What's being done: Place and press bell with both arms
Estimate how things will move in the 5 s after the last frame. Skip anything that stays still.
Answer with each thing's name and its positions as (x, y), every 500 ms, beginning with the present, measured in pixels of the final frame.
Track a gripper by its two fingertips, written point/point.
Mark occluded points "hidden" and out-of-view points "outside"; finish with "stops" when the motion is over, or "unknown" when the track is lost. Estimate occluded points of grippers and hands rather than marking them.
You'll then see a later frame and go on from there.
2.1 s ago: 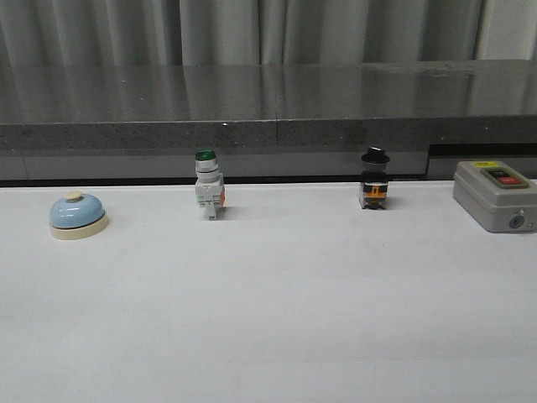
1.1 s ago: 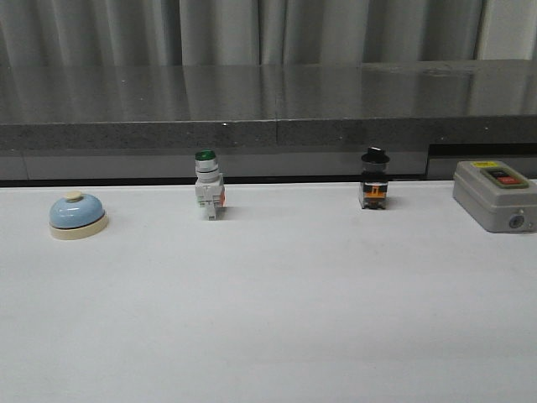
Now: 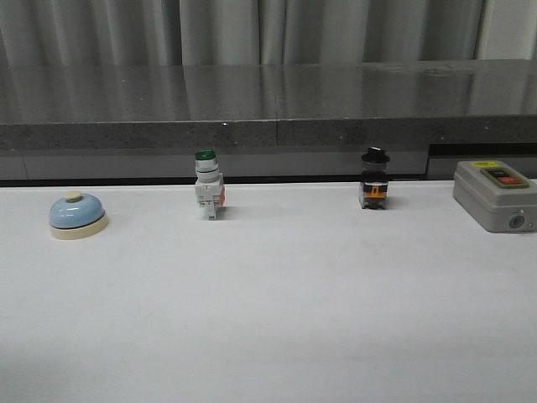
blue bell with cream base: (78, 216) (78, 216) (78, 216) (78, 216) (78, 216) (78, 216) (76, 184) (100, 143) (232, 151) (288, 264) (291, 275)
left gripper: outside outside (0, 96)/(33, 92) (26, 163)/(98, 162) (43, 199)/(111, 201) (47, 218)/(110, 221) (48, 193)/(106, 196) (75, 149)/(129, 155) (208, 153)/(263, 167) (261, 264)/(314, 289) (263, 275)/(316, 302)

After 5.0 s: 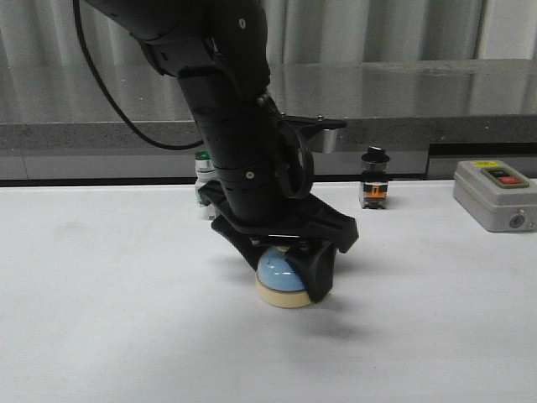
blue bell with cream base: (291, 275) (299, 279) (305, 282) stops
left gripper: (263, 275)/(316, 302) (259, 271)/(326, 301) (258, 257)/(337, 287) (249, 190)/(332, 207) (190, 102)/(269, 103) outside outside outside outside outside outside

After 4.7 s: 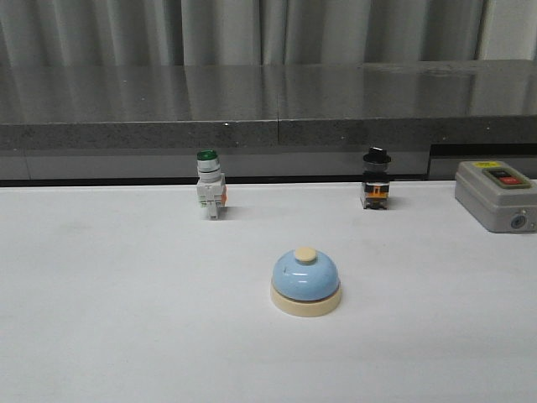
right gripper: outside outside outside outside outside outside outside outside (429, 144)/(435, 149) (365, 188)/(370, 192) (302, 229)/(307, 232)

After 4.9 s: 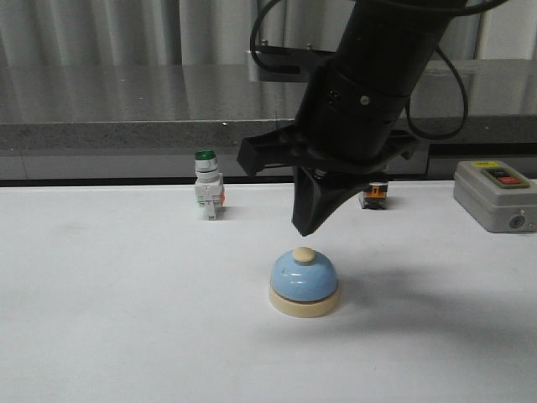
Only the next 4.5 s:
right gripper: (300, 233)/(305, 236) (309, 213)/(314, 216) (374, 144)/(379, 147) (463, 58)/(469, 61) outside outside outside outside outside outside

